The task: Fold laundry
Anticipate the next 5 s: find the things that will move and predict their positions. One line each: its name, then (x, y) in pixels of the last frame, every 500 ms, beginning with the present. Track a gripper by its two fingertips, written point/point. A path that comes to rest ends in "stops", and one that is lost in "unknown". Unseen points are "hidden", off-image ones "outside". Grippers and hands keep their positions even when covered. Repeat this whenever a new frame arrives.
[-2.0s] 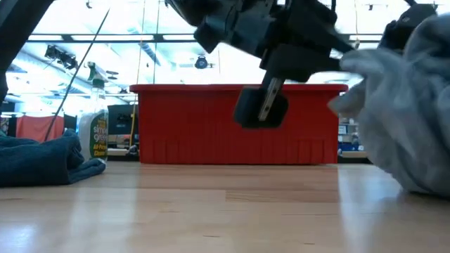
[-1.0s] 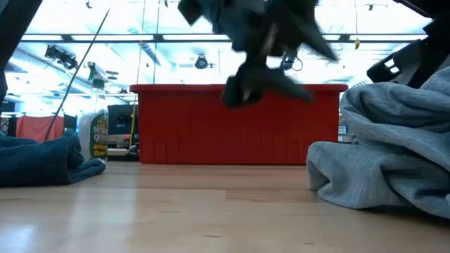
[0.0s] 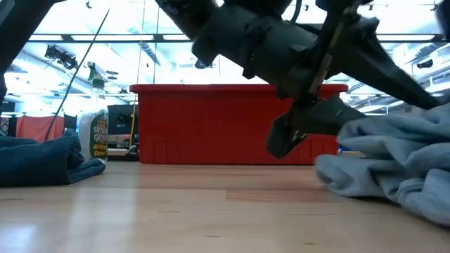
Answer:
gray garment: (408, 162) (417, 161) (425, 161) (432, 161) stops
white cloth: hidden hidden hidden hidden hidden hidden hidden (256, 100) (264, 57) (260, 120) (251, 144)
robot's left gripper: (403, 137)/(434, 102) (359, 87)/(375, 58) (263, 45)/(271, 30) (206, 95)/(215, 89) (209, 135)/(220, 126) (225, 88)/(226, 86) outside (247, 37)/(249, 33) outside (212, 126)/(207, 127) (156, 148)/(136, 146)
robot's right gripper: outside outside (422, 21)/(412, 33) (305, 75)/(309, 79) (288, 84)/(299, 93) (288, 83)/(296, 92) (285, 69)/(289, 81) (314, 72)/(321, 82) (325, 56)/(331, 69) (321, 51)/(328, 65) (314, 72)/(323, 90)

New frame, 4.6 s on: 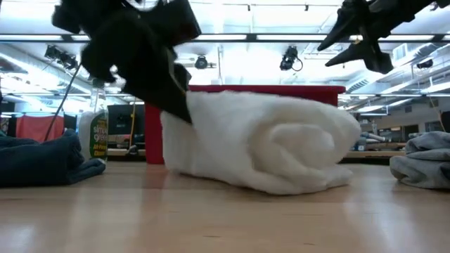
white cloth: (259, 141) (249, 145) (239, 149) (238, 150) (223, 149) (204, 149) (199, 153) (242, 153) (254, 155) stops
robot's left gripper: (205, 125)/(198, 124) (161, 124)/(141, 115) (185, 73)/(186, 49) (194, 130)/(210, 122) (144, 131)/(162, 127) (192, 88)/(202, 77) (202, 151)/(217, 143) (222, 121)/(233, 107) (222, 11)/outside (221, 41)/(220, 1) (245, 30)/outside
robot's right gripper: (318, 51)/(326, 66) (305, 73)/(313, 93) (262, 134)/(272, 149) (242, 87)/(249, 102) (264, 108)/(270, 123) (238, 61)/(243, 79) (250, 142)/(256, 154) (301, 126)/(307, 142) (418, 61)/(417, 83) outside (378, 81)/(378, 87)

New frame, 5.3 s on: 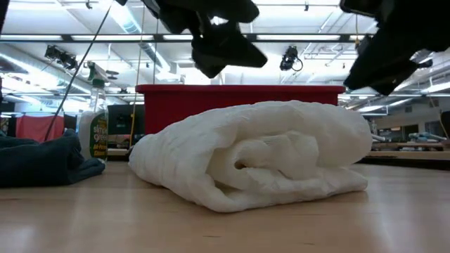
white cloth: (255, 156) (249, 149) (244, 143) (239, 136) (194, 128) (134, 133) (192, 136) (289, 137) (296, 135) (298, 134) (287, 139)
robot's left gripper: (264, 59)/(254, 14) (241, 75)/(243, 20) (215, 84)/(234, 51) (230, 78)/(233, 75) (125, 54)/(125, 54) (93, 63)/(95, 61) (140, 77)/(141, 77) (242, 63)/(242, 63) (242, 67)/(242, 67) (247, 62)/(247, 61) (218, 84)/(218, 84)
robot's right gripper: (359, 72)/(350, 87) (337, 88)/(327, 122) (222, 47)/(222, 49) (224, 9)/(223, 25) (256, 97)/(260, 112) (221, 160)/(226, 166) (278, 190)/(278, 190) (367, 130)/(368, 132) (379, 130)/(360, 129) (386, 141)/(384, 141) (264, 71)/(264, 72)

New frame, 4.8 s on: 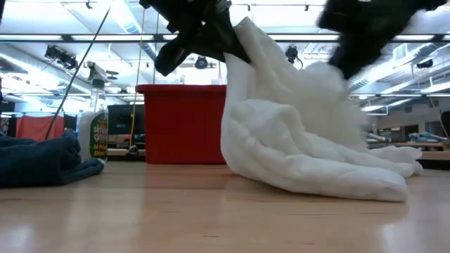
white cloth: (299, 134) (269, 148) (255, 154) (262, 156) (281, 159) (294, 162) (309, 163) (262, 161) (243, 159) (276, 148) (320, 139)
robot's left gripper: (247, 62)/(247, 61) (155, 112)/(158, 111) (97, 127)/(116, 127) (235, 96)/(246, 86) (166, 146)/(175, 149) (185, 98)/(192, 96) (221, 161)/(228, 160) (149, 163)/(156, 166) (167, 162)/(175, 162) (158, 161)/(162, 163) (163, 162)/(164, 162)
robot's right gripper: (324, 91)/(324, 92) (234, 89)/(238, 96) (257, 105)/(267, 120) (294, 150)/(303, 159) (347, 176)/(355, 180) (392, 182)/(393, 185) (357, 86)/(361, 98) (323, 97)/(333, 123) (247, 127)/(251, 139) (365, 103)/(364, 103) outside

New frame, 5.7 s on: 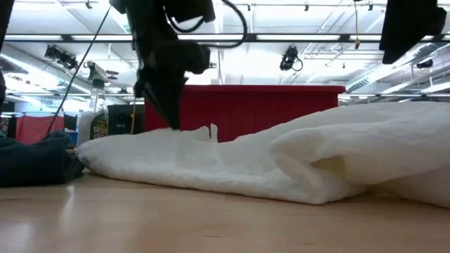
white cloth: (306, 160) (306, 160) (306, 160) (306, 160) (306, 160) (306, 160) (306, 159) (303, 157) (300, 155) stops
robot's left gripper: (175, 130)/(176, 129) (192, 121)/(193, 121) (184, 116)/(190, 108) (166, 123)/(168, 120) (198, 124)/(189, 117) (207, 144)/(205, 143) (206, 145)/(209, 144) (218, 163)/(219, 163) (208, 124)/(208, 124) (197, 128)/(197, 128) (190, 128)/(197, 122)
robot's right gripper: (385, 51)/(389, 63) (385, 61)/(389, 69) (358, 58)/(365, 69) (335, 100)/(344, 116) (337, 96)/(354, 113) (352, 106)/(368, 119) (370, 108)/(386, 121) (437, 106)/(442, 122) outside outside outside

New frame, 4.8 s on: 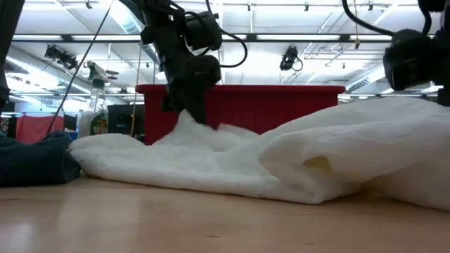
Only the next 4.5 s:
white cloth: (297, 155) (302, 155) (305, 154) (292, 131) (276, 97) (289, 83) (264, 75) (258, 88) (243, 107) (274, 126)
robot's left gripper: (199, 129)/(203, 126) (189, 125)/(198, 119) (193, 153)/(204, 150) (194, 99)/(194, 99) outside outside outside outside outside (161, 66)/(161, 66)
robot's right gripper: outside outside (437, 107)/(437, 107) (379, 55)/(379, 55) outside outside outside outside outside (430, 70)/(430, 70)

